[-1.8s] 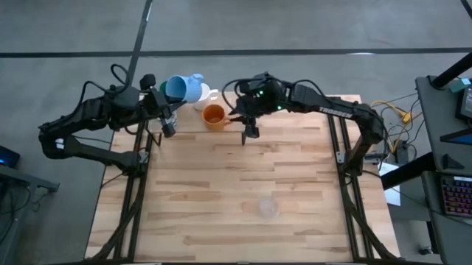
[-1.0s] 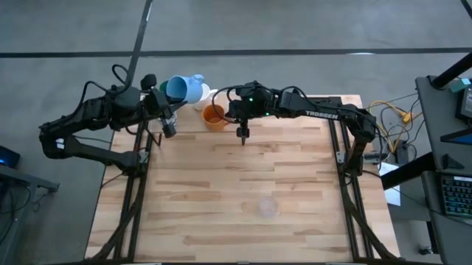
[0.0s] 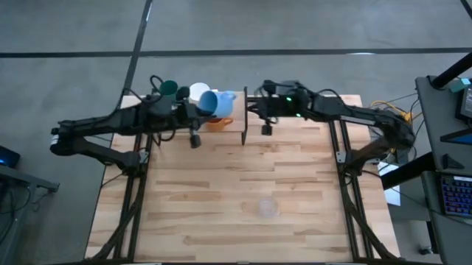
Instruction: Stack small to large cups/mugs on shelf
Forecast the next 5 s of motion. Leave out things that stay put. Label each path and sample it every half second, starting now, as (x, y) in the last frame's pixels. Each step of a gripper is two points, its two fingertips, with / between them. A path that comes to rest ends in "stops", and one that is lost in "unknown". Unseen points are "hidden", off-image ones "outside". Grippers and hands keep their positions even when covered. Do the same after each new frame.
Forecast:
light blue mug: (217, 104) (241, 105) (248, 104) (236, 97) (233, 93) (235, 92) (235, 96) (234, 98) (233, 100) stops
robot's left gripper: (214, 112)/(214, 112) (238, 113)/(238, 113) (247, 112)/(247, 112) (238, 105)/(238, 105) (236, 99)/(236, 99) (237, 98)/(237, 98) (239, 103)/(239, 103) stops
robot's right gripper: (245, 110)/(245, 110) (262, 112)/(262, 112) (262, 115)/(262, 115) (262, 115)/(262, 115) (263, 117)/(263, 117) (264, 120)/(264, 120) stops

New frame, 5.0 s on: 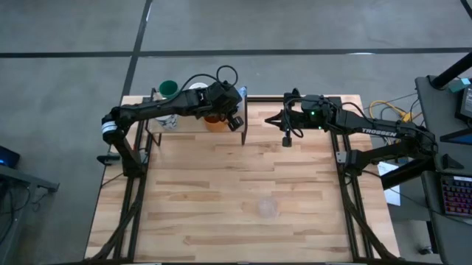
orange mug: (215, 118) (215, 118) (215, 118) (215, 118) (215, 118) (214, 119) (211, 120) (205, 116) (200, 116) stops
robot's left gripper: (238, 105)/(238, 105) (237, 104)/(239, 106) (235, 95)/(238, 99) (216, 110)/(216, 111) (212, 115)/(212, 115) (207, 114)/(207, 114) (205, 109)/(205, 109) (196, 109)/(196, 109) (191, 110)/(191, 110) (193, 105)/(193, 105) (204, 108)/(204, 108)
robot's right gripper: (265, 121)/(265, 121) (265, 121)/(265, 121) (265, 121)/(265, 121) (265, 121)/(265, 121) (265, 121)/(265, 121) (265, 121)/(265, 121) (265, 121)/(265, 121) (264, 121)/(264, 121) (264, 120)/(264, 120) (264, 120)/(264, 120) (252, 123)/(252, 123)

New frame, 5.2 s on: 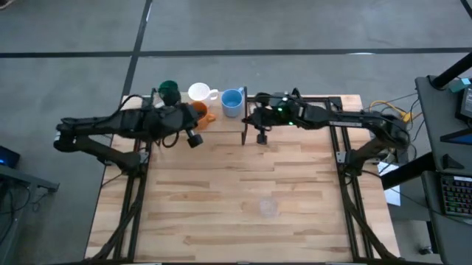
robot's left gripper: (204, 110)/(204, 110) (196, 108)/(196, 108) (195, 107)/(195, 107) (197, 109)/(197, 109) (197, 109)/(197, 109) (197, 109)/(197, 109) (197, 109)/(197, 109) (199, 112)/(199, 112) (202, 127)/(202, 127) (199, 136)/(199, 136) (199, 138)/(199, 138)
robot's right gripper: (242, 121)/(242, 121) (230, 117)/(230, 117) (231, 112)/(231, 112) (232, 108)/(232, 108) (230, 108)/(230, 108) (231, 106)/(231, 106) (231, 106)/(231, 106) (232, 113)/(232, 113) (243, 143)/(243, 143) (263, 172)/(263, 172) (268, 197)/(268, 197)

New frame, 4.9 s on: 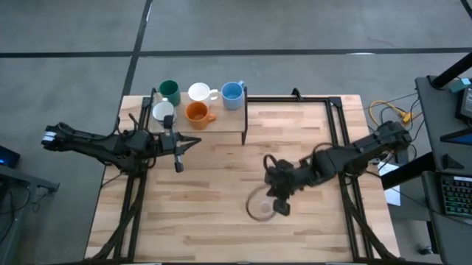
clear glass cup: (268, 207) (268, 207) (268, 207) (268, 207) (268, 207) (267, 206) (263, 198) (252, 166) (240, 133) (237, 124) (235, 116)
robot's left gripper: (199, 137)/(199, 137) (200, 145)/(200, 145) (200, 147)/(200, 147) (200, 147)/(200, 147) (200, 147)/(200, 147) (200, 147)/(200, 147) (193, 146)/(193, 146) (181, 141)/(181, 141) (177, 139)/(177, 139) stops
robot's right gripper: (267, 193)/(267, 193) (271, 218)/(271, 218) (265, 225)/(266, 217) (262, 223)/(264, 214) (263, 220)/(264, 210) (263, 216)/(263, 213) (264, 209)/(264, 209) (249, 175)/(249, 175) (241, 145)/(241, 145) (235, 129)/(235, 129) (233, 126)/(233, 126)

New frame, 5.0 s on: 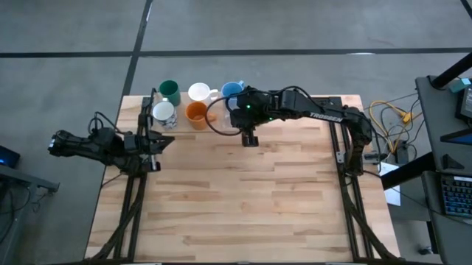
robot's right gripper: (233, 126)/(233, 126) (233, 126)/(233, 126) (231, 125)/(231, 125) (231, 125)/(231, 125) (231, 125)/(231, 125) (229, 126)/(230, 124) (229, 126)/(229, 122) (224, 141)/(224, 139) (225, 139)/(225, 139) (226, 130)/(226, 130) (227, 127)/(227, 127)

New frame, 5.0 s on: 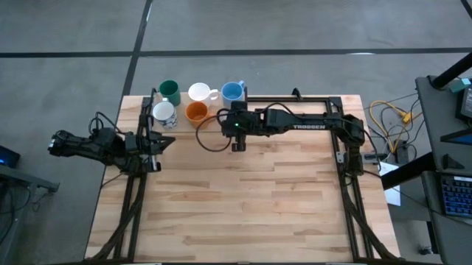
robot's left gripper: (178, 140)/(178, 140) (182, 142)/(182, 142) (195, 142)/(195, 142) (211, 135)/(211, 135) (219, 115)/(219, 115) (222, 104)/(222, 104) (220, 104)/(220, 104) (221, 106)/(221, 106) stops
robot's right gripper: (227, 127)/(227, 127) (231, 141)/(231, 141) (245, 144)/(245, 144) (259, 145)/(259, 145) (264, 149)/(264, 149) stops

